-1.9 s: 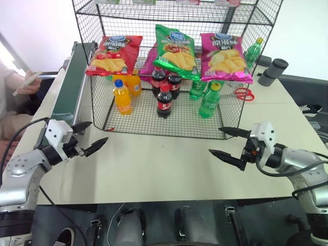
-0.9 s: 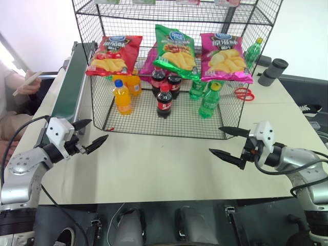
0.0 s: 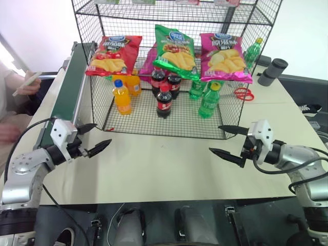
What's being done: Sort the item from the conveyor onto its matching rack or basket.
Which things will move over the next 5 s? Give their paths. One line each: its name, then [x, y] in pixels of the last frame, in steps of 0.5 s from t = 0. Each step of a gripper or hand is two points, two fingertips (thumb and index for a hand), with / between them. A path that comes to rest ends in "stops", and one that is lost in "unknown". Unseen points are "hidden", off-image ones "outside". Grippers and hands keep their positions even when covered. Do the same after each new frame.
green chip bag: [176, 53] [176, 53] [175, 54] [117, 62] [48, 58] [66, 52] [84, 52] [80, 52] [77, 58] [75, 65] [73, 72]
left gripper: [97, 124]/[112, 139] [97, 127]/[112, 142] [97, 126]/[113, 142] [98, 126]/[113, 141] [98, 126]/[114, 141] [98, 125]/[113, 141] [98, 125]/[114, 141] [97, 127]/[113, 143] [94, 132]/[110, 147] [80, 141]/[98, 153] [64, 156]/[84, 159]
right gripper: [218, 127]/[209, 148] [215, 128]/[206, 149] [215, 128]/[206, 149] [214, 127]/[206, 148] [213, 127]/[204, 149] [212, 127]/[203, 148] [210, 127]/[202, 149] [209, 128]/[201, 149] [204, 128]/[196, 149] [195, 125]/[189, 147] [176, 125]/[170, 147]
hand on the left: [16, 127]/[22, 133] [71, 57]/[82, 43] [142, 47]/[156, 33] [101, 52]/[115, 35] [32, 39]/[46, 32] [63, 46]/[73, 38] [92, 54]/[97, 45] [71, 68]/[74, 59] [10, 139]/[11, 146] [17, 141]/[13, 149] outside
hand on the right: [29, 71]/[41, 80] [31, 75]/[43, 83] [32, 80]/[45, 87] [32, 82]/[44, 88] [28, 83]/[39, 91] [29, 81]/[39, 88] [31, 83]/[41, 90] [31, 80]/[41, 86] [27, 72]/[38, 81] [28, 72]/[39, 81] [30, 71]/[42, 80]

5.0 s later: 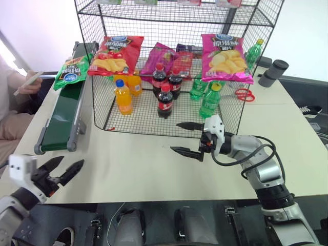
green chip bag: [73, 72] [69, 80] [66, 89] [62, 99] [59, 110] [54, 123] [52, 133] [47, 131] [68, 121] [123, 136] [149, 134]
left gripper: [64, 156]/[84, 159] [37, 149]/[65, 160] [22, 143]/[44, 161] [34, 145]/[53, 163] [37, 144]/[56, 163] [38, 141]/[57, 159] [45, 139]/[61, 156] [46, 141]/[47, 147] [68, 123]/[69, 126] [117, 132]/[116, 135] [138, 131]/[136, 134]
right gripper: [176, 125]/[170, 147] [162, 126]/[156, 149] [151, 135]/[149, 159] [149, 137]/[147, 163] [149, 130]/[145, 154] [149, 130]/[144, 154] [150, 130]/[144, 153] [151, 129]/[145, 153] [160, 122]/[154, 145] [187, 134]/[192, 146] [192, 140]/[198, 153]
hand on the left: outside outside outside outside outside outside outside [16, 141]/[10, 151] outside [17, 142]/[10, 151] [6, 146]/[3, 154]

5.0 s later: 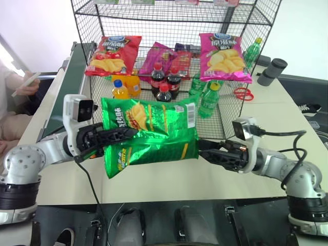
green chip bag: [149, 134] [153, 134] [157, 132] [161, 110] [167, 69] [173, 58] [180, 48] [175, 48] [169, 50] [163, 52] [161, 52]
left gripper: [138, 131]/[136, 134] [141, 132]/[139, 134] [139, 132]/[138, 135] [126, 126]/[130, 132] [114, 118]/[124, 127] [117, 112]/[131, 123] [119, 106]/[138, 119] [121, 105]/[141, 118] [121, 103]/[141, 117] [123, 104]/[143, 117] [125, 105]/[145, 119]
right gripper: [192, 140]/[198, 153] [189, 145]/[191, 158] [188, 151]/[187, 155] [190, 127]/[189, 131] [194, 89]/[192, 93] [197, 70]/[195, 73] [200, 51]/[198, 53] [197, 48]/[196, 51] [192, 48]/[190, 51] [187, 48]/[173, 64] [179, 54]/[165, 75]

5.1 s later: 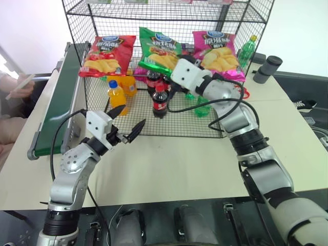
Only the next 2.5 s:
right gripper: [177, 55]/[164, 77] [186, 62]/[166, 78] [196, 65]/[166, 76] [201, 65]/[166, 75] [203, 54]/[169, 63] [176, 70]/[167, 83]

